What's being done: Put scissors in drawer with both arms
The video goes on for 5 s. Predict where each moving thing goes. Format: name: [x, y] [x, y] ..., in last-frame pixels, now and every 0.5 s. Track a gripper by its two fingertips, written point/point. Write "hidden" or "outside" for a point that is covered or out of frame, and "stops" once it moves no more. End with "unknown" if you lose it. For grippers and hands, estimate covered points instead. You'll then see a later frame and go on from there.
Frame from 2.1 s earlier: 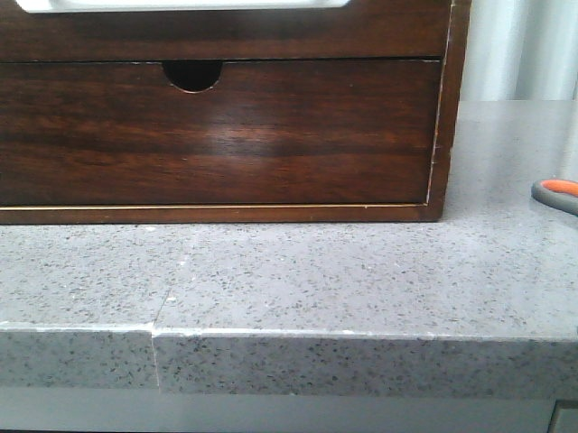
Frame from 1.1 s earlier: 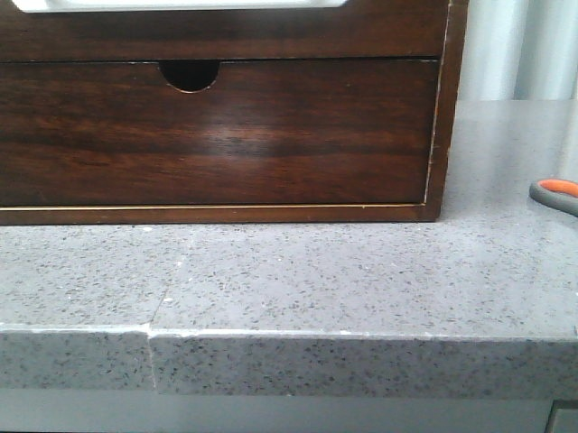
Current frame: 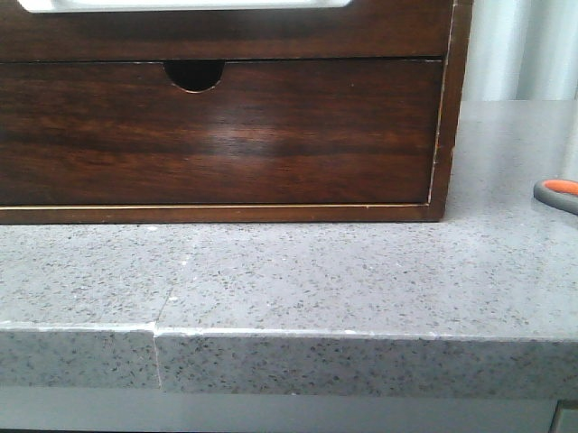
wooden drawer with white handle: [223, 30] [223, 30] [223, 30] [223, 30] [223, 30] [225, 29] [232, 29] [243, 29] [255, 29] [263, 33] [268, 40]
left gripper: outside outside outside outside outside [81, 5]/[72, 0] [62, 3]/[53, 0] outside outside outside outside

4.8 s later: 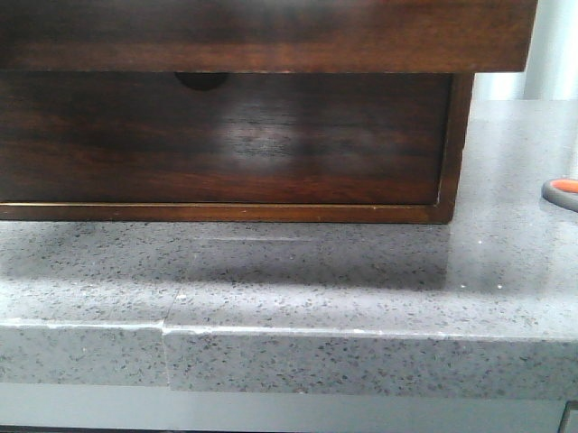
wooden drawer with white handle: [266, 36] [273, 46] [278, 46] [273, 46] [268, 46] stops

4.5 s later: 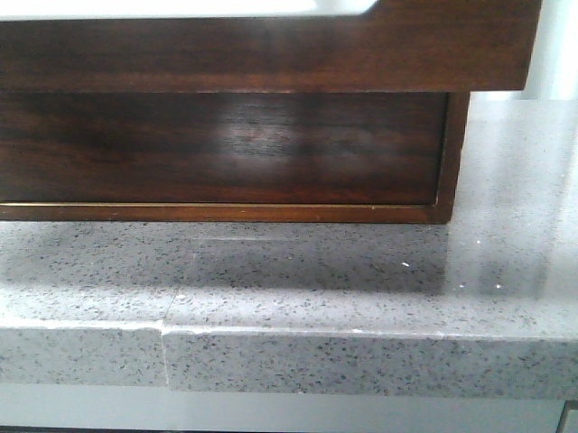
wooden drawer with white handle: [265, 46] [266, 46] [268, 46] [266, 46] [265, 46] [267, 47] [280, 46] [292, 45] [292, 44] [291, 44] [287, 44]

